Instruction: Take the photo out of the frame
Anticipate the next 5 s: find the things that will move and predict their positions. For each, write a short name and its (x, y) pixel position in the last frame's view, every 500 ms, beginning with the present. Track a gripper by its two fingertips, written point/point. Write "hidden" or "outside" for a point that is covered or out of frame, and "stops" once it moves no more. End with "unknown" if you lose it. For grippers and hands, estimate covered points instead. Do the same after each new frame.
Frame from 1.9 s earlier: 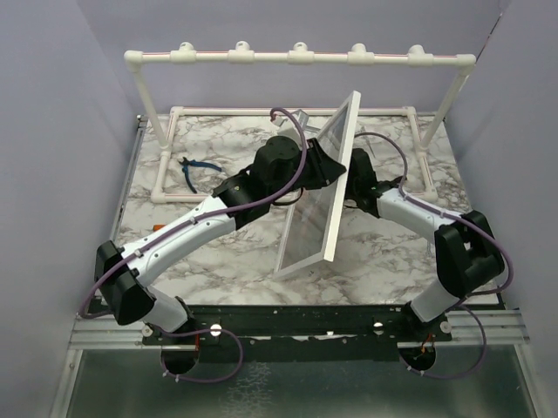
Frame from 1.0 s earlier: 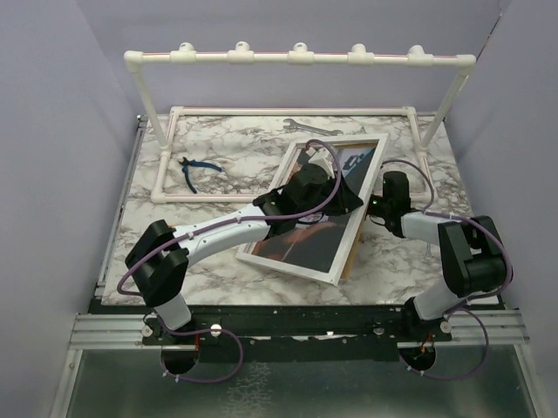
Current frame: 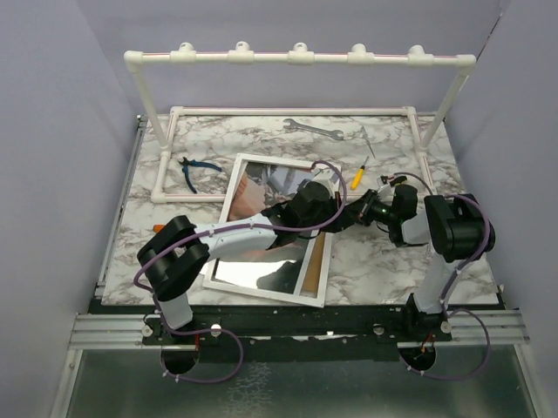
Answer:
white picture frame: (276, 226) (273, 228) (272, 229) (272, 229) (272, 229) (277, 229) (281, 223) (297, 217) (302, 217) stops
printed photo: (269, 224) (267, 226) (266, 226) (266, 226) (266, 226) (271, 226) (277, 222) (292, 218) (296, 217) stops
brown backing board: (276, 226) (273, 228) (272, 229) (272, 229) (272, 229) (277, 229) (281, 223) (295, 216) (300, 215) stops
robot's left gripper: (353, 222)/(353, 222) (315, 206)/(323, 206) (223, 200)/(247, 193) (205, 218)/(230, 207) (209, 225)/(233, 215) (222, 225)/(238, 218) (228, 226)/(239, 221) (245, 227)/(255, 223) (254, 222)/(263, 217) (245, 215)/(259, 210) (244, 219)/(255, 216)
robot's right gripper: (337, 210)/(337, 210) (348, 201)/(356, 207) (329, 215)/(342, 222) (320, 219)/(332, 225) (318, 219)/(328, 224) (319, 219)/(328, 224) (323, 209)/(329, 212) (333, 193)/(340, 197) (340, 185)/(356, 195) (346, 204)/(363, 212) (349, 209)/(359, 213)

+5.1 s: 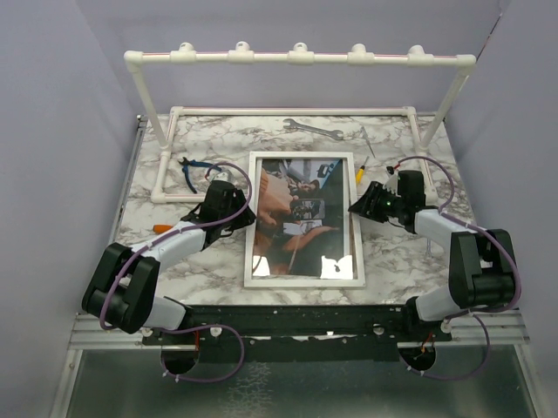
white picture frame: (303, 218) (301, 219) (299, 218) (298, 218) (298, 218) (297, 216) (294, 214) (288, 215) (284, 212) stops
robot's left gripper: (244, 219)/(254, 216) (244, 216)/(250, 215) (239, 214)/(244, 212) (237, 214)/(247, 211) (242, 218)/(251, 216) (244, 216)/(249, 215) (239, 212)/(245, 211) (232, 216)/(238, 215) (230, 213)/(235, 212) (221, 210)/(238, 208) (221, 202)/(242, 197)
robot's right gripper: (349, 209)/(358, 213) (349, 211)/(356, 214) (347, 213)/(353, 216) (344, 212)/(354, 217) (342, 212)/(352, 214) (347, 213)/(351, 214) (345, 211)/(349, 212) (334, 212)/(347, 214) (329, 214)/(347, 217) (326, 218)/(344, 223) (324, 219)/(345, 225)

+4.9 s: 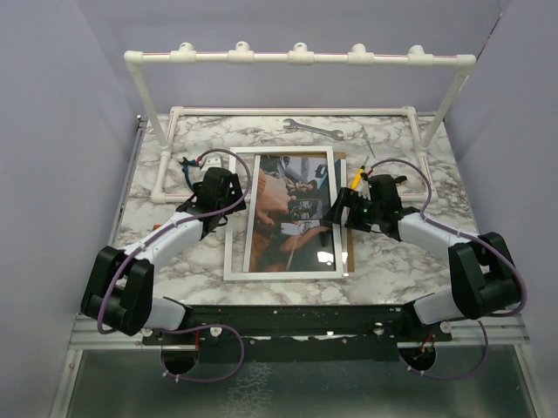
robot's left gripper: (218, 204)/(240, 199) (233, 207)/(255, 204) (237, 212)/(258, 209) (243, 214)/(264, 212) (262, 221)/(282, 221) (285, 237)/(305, 242) (289, 238)/(310, 243) (254, 210)/(270, 209) (245, 213)/(258, 210) stops
robot's right gripper: (324, 218)/(344, 224) (326, 221)/(347, 227) (326, 222)/(346, 229) (322, 225)/(339, 234) (319, 224)/(335, 233) (329, 232)/(344, 240) (344, 210)/(357, 217) (355, 180)/(360, 184) (353, 161)/(359, 164) (349, 164)/(353, 167) (347, 161)/(350, 163)

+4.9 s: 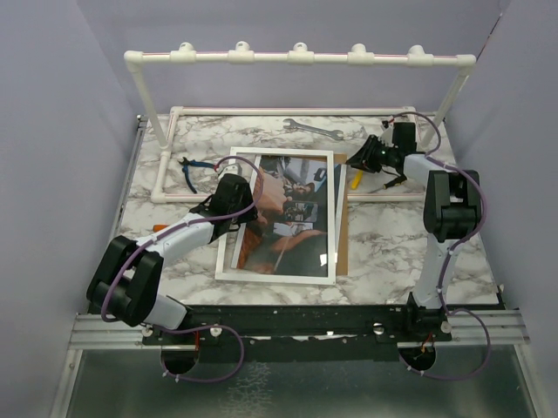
robot's left gripper: (245, 212)/(255, 210) (246, 212)/(256, 210) (246, 212)/(256, 210) (246, 212)/(256, 211) (247, 213)/(256, 211) (248, 213)/(257, 211) (248, 213)/(257, 211) (248, 213)/(257, 211) (247, 213)/(257, 211) (256, 216)/(271, 213) (229, 203)/(246, 198)
robot's right gripper: (347, 163)/(351, 165) (345, 163)/(348, 166) (344, 165)/(346, 166) (344, 165)/(346, 166) (343, 165)/(346, 166) (342, 165)/(346, 167) (343, 164)/(347, 166) (342, 164)/(345, 166) (341, 163)/(346, 166) (341, 179)/(349, 184) (330, 194)/(347, 202)

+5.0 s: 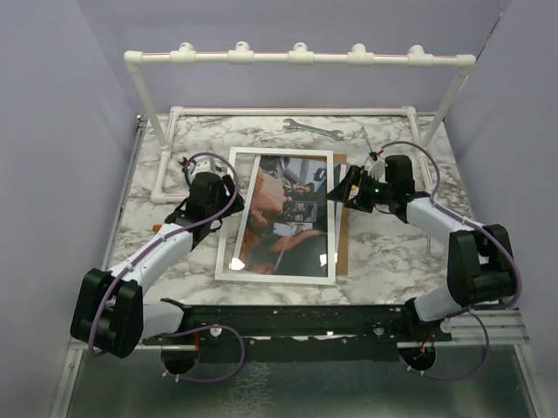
robot's left gripper: (222, 205)/(241, 198) (204, 210)/(223, 200) (206, 212)/(226, 201) (211, 213)/(226, 205) (218, 212)/(226, 208) (220, 210)/(227, 207) (218, 209)/(224, 206) (218, 208)/(225, 206) (219, 208)/(226, 206) (215, 206)/(229, 201) (217, 209)/(226, 206)
robot's right gripper: (328, 196)/(344, 204) (324, 194)/(342, 202) (324, 189)/(342, 197) (321, 187)/(339, 196) (311, 190)/(329, 198) (309, 189)/(326, 198) (306, 191)/(323, 199) (306, 191)/(323, 199) (313, 204)/(326, 206) (320, 209)/(325, 209) (322, 203)/(327, 203)

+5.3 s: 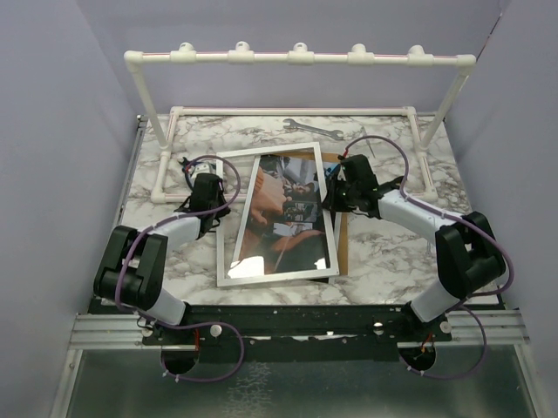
robot's left gripper: (219, 206)/(224, 204) (217, 199)/(223, 198) (222, 203)/(227, 202) (218, 198)/(231, 194) (212, 198)/(230, 192) (212, 193)/(230, 187) (230, 202)/(248, 197) (242, 209)/(261, 206) stops
robot's right gripper: (323, 206)/(327, 207) (322, 207)/(327, 207) (322, 212)/(332, 213) (318, 218)/(332, 219) (311, 222)/(327, 225) (307, 223)/(326, 227) (320, 234)/(341, 239) (330, 261)/(338, 265) (335, 275)/(339, 278) (330, 270)/(334, 274) (330, 263)/(332, 266)

